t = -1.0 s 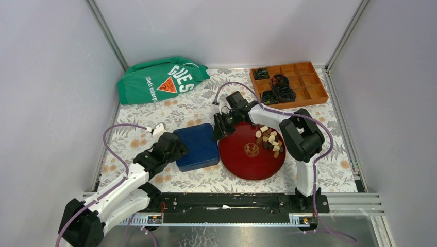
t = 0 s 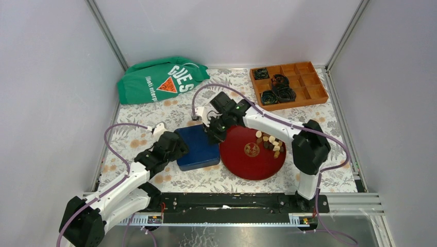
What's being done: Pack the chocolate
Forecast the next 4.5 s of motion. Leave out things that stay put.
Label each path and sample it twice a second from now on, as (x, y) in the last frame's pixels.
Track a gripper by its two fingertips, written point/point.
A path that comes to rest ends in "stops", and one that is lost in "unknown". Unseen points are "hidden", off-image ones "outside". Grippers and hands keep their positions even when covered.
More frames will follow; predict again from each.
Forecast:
blue square tin box: (197, 147) (198, 147) (199, 147) (199, 147) (200, 147) (202, 148) (211, 147) stops
red round plate with chocolates: (253, 150) (253, 150) (254, 150) (254, 149) (255, 149) (256, 149) (267, 146) stops
robot's left gripper: (176, 152)/(187, 146) (177, 152)/(188, 146) (178, 153)/(189, 147) (179, 154)/(190, 148) (180, 154)/(190, 148) (182, 155)/(192, 150) (195, 157)/(206, 152) (180, 121)/(196, 122) (179, 94)/(195, 99) (175, 98)/(190, 104)
robot's right gripper: (210, 144)/(210, 144) (214, 146)/(214, 146) (213, 142)/(213, 142) (217, 152)/(217, 151) (207, 118)/(207, 118) (211, 129)/(212, 128) (224, 116)/(225, 111) (263, 105)/(278, 90) (291, 83)/(315, 72) (290, 84)/(314, 77)

